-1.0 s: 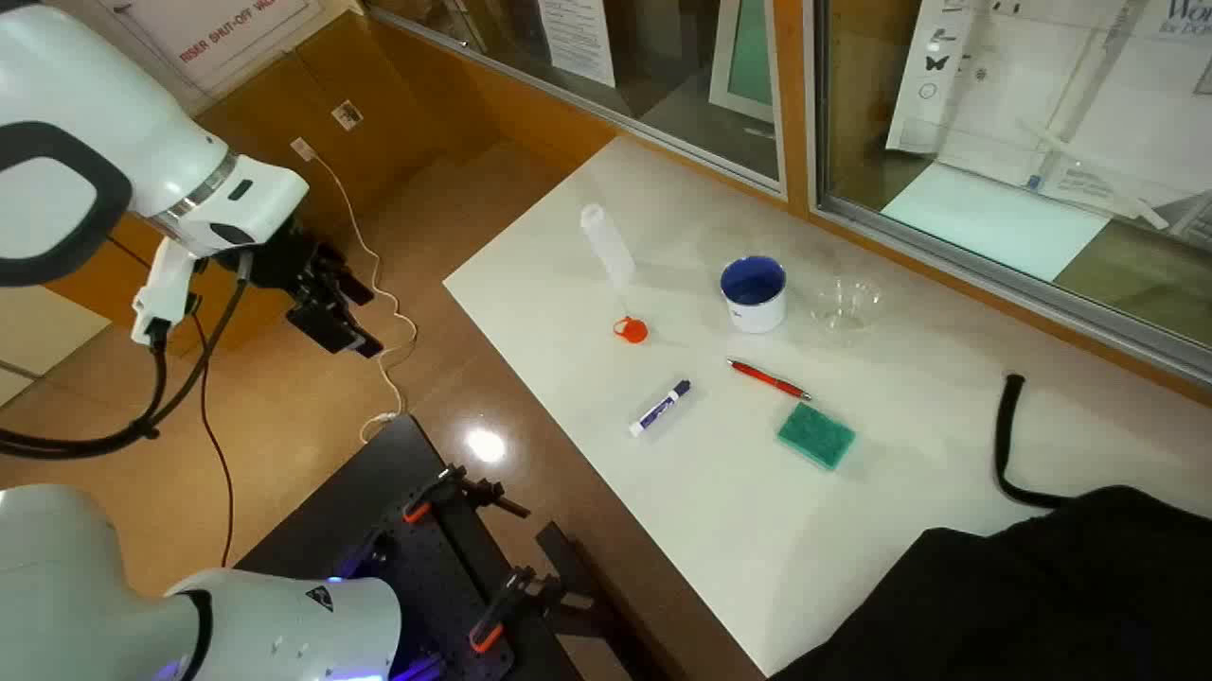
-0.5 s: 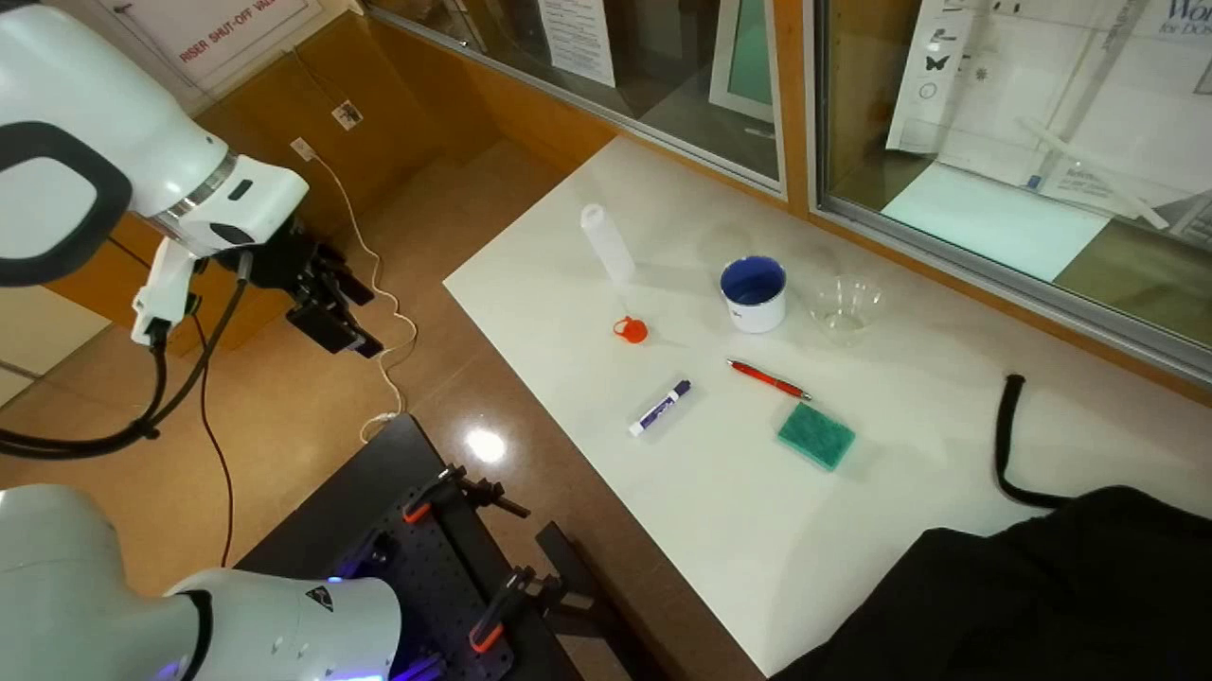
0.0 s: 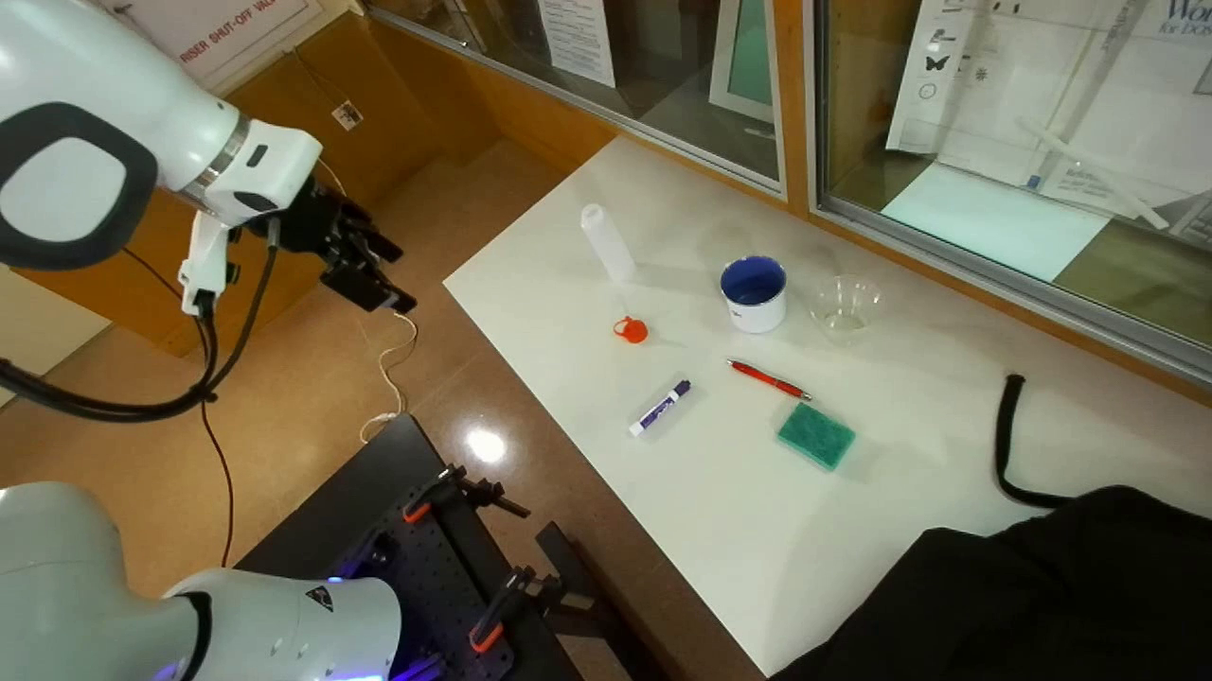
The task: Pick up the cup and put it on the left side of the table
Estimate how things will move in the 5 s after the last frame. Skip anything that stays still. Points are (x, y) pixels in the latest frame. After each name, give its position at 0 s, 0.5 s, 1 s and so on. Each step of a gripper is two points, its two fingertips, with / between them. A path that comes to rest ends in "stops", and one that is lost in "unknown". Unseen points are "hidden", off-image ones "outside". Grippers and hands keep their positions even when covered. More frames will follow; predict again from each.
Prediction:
white cup with blue interior: (754, 293) (754, 293) (754, 293) (754, 293) (754, 293) (754, 293) (755, 293) (757, 290) (767, 276) (752, 267) (703, 236)
gripper: (411, 303)/(398, 257) (519, 252)/(504, 210) (567, 236)/(549, 196) (624, 226)/(617, 178) (703, 234)/(696, 192) (737, 259)/(728, 219) (756, 272)/(750, 231) (764, 266)/(761, 247) (768, 253)/(767, 249) (753, 243)/(752, 240) (698, 214)/(697, 212)

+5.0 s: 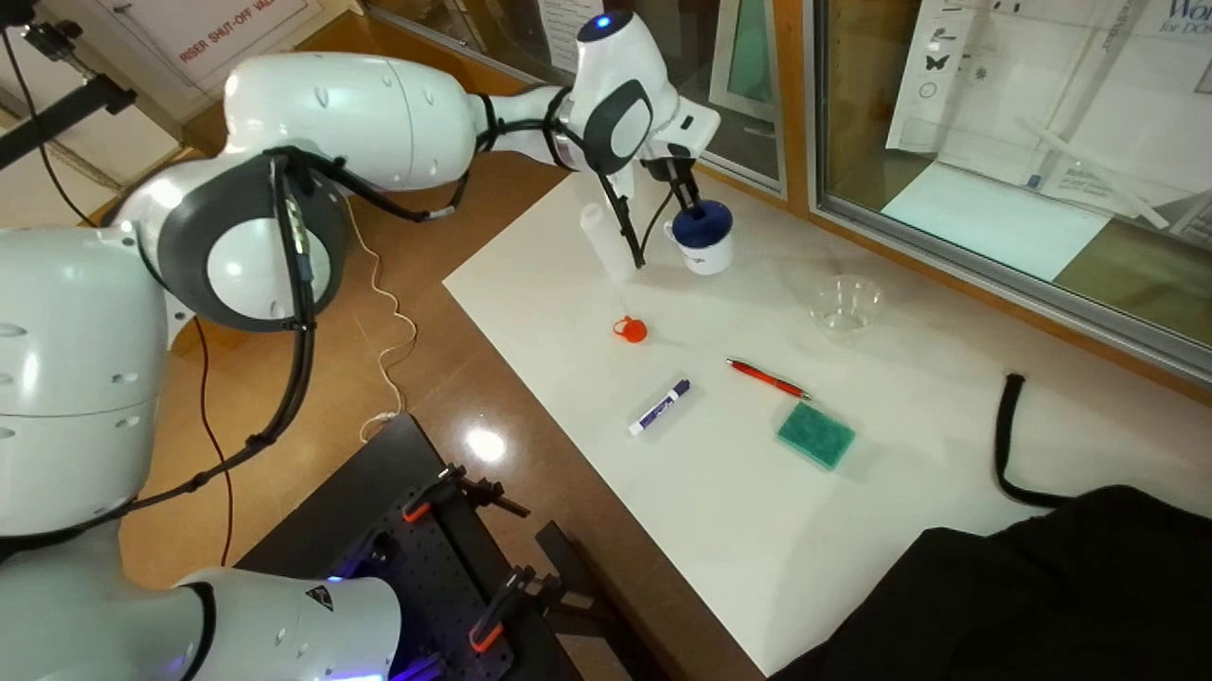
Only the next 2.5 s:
white cup with blue interior: (703, 236) (656, 226) (663, 235) (665, 248) stops
gripper: (698, 214)/(697, 212) (649, 206)/(648, 203) (658, 215)/(657, 213) (662, 228)/(661, 226) (665, 235)/(660, 224) (669, 216)/(656, 186)

